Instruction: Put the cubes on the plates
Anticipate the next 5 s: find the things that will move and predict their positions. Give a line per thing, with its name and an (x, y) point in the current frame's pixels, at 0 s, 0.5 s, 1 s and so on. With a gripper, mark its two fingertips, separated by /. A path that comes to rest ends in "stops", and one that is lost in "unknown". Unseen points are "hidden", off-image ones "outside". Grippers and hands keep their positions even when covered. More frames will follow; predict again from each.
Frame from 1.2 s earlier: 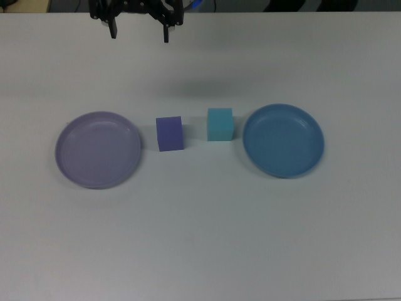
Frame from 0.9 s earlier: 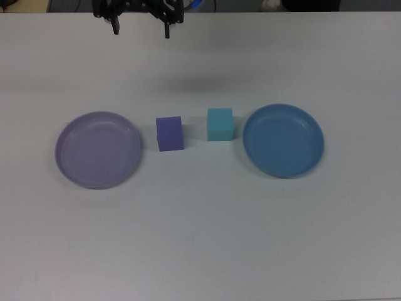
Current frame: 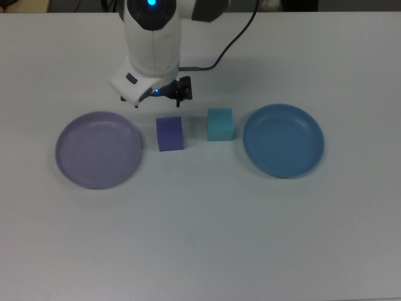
purple cube: (170, 134) (170, 134) (169, 135) (121, 132) (96, 151) stops
turquoise cube: (220, 124) (220, 124) (220, 124) (220, 124) (220, 124) (220, 124) (220, 124) (220, 124) (218, 125) (232, 122) (257, 119)
gripper: (139, 104)/(176, 104) (151, 124)/(186, 126) (157, 128)/(180, 130) (110, 122)/(136, 127) (85, 136)/(113, 144) (98, 126)/(136, 134) (179, 121)/(217, 121) (201, 118)/(236, 115) (204, 124)/(232, 124) (197, 126)/(220, 127) (251, 115)/(274, 115)

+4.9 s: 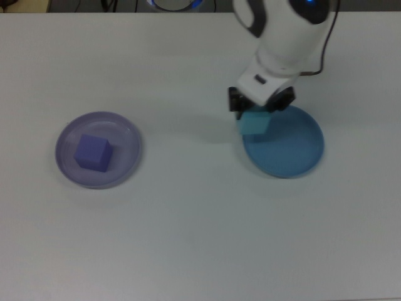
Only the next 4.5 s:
turquoise cube: (255, 117) (271, 130) (274, 133) stops
gripper: (242, 116)/(265, 116) (264, 128)/(289, 128) (258, 117)/(296, 120) (177, 80)/(218, 92) (142, 33)/(187, 41) (126, 41)/(173, 47) (125, 36)/(173, 42) (120, 5)/(169, 11) (140, 3)/(189, 4) (136, 5)/(185, 6)

